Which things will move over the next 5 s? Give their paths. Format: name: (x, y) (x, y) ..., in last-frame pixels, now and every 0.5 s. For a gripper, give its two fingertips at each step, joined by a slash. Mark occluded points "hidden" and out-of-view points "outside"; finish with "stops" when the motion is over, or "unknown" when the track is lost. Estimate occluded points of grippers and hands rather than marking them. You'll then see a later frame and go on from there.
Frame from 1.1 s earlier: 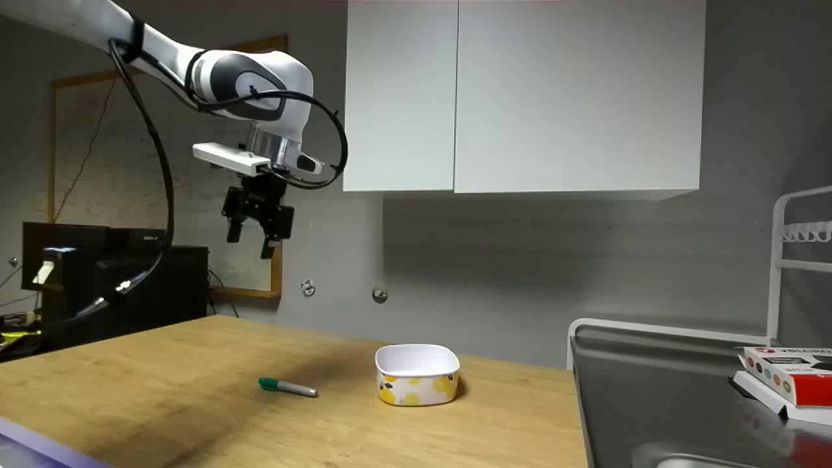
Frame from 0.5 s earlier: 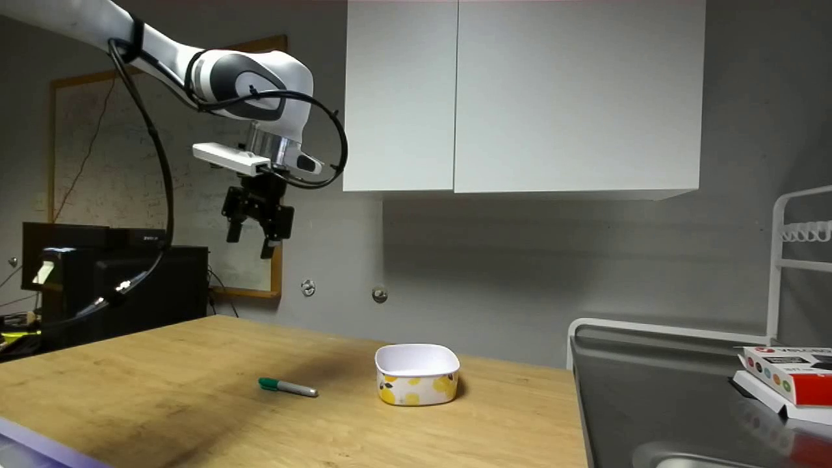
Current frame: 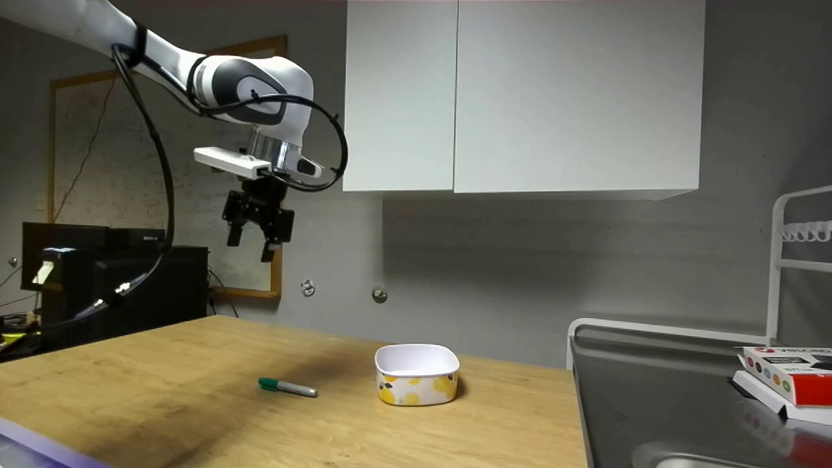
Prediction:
green-capped marker: (287, 387) (287, 387) (287, 387) (287, 387) (287, 387) (287, 387) (288, 388) (289, 385) (289, 351) (316, 303) (358, 281)
gripper: (266, 261)/(234, 247) (276, 290)/(237, 279) (300, 323)/(254, 315) (310, 345)/(267, 345) (315, 366)/(276, 371) (317, 388)/(277, 396) (305, 391)/(285, 396) (297, 389)/(289, 390) (291, 362)/(282, 363) (318, 306)/(310, 307) (365, 276)/(357, 277)

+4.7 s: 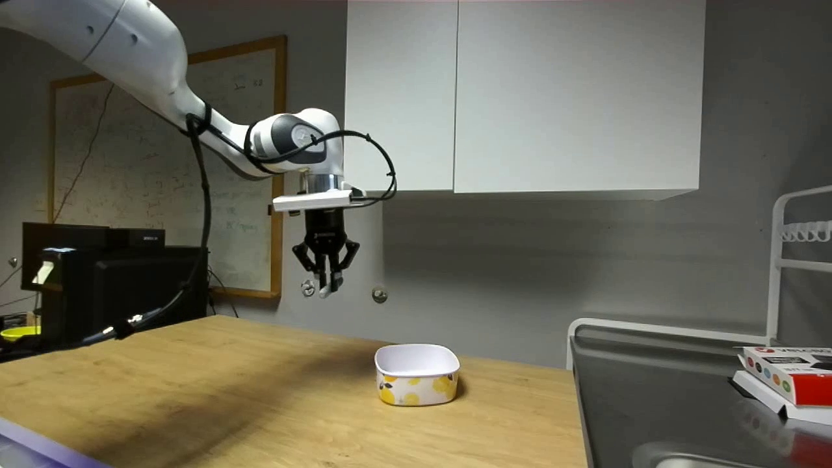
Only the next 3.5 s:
green-capped marker: (329, 286) (372, 278) (380, 300) (380, 330) (383, 341) (387, 351) (393, 364) (400, 378)
gripper: (333, 292)/(325, 292) (377, 277)/(370, 278) (374, 307)/(368, 306) (374, 335)/(369, 334) (379, 349)/(374, 346) (381, 355)/(376, 352) (386, 361)/(374, 354) (391, 346)/(368, 332)

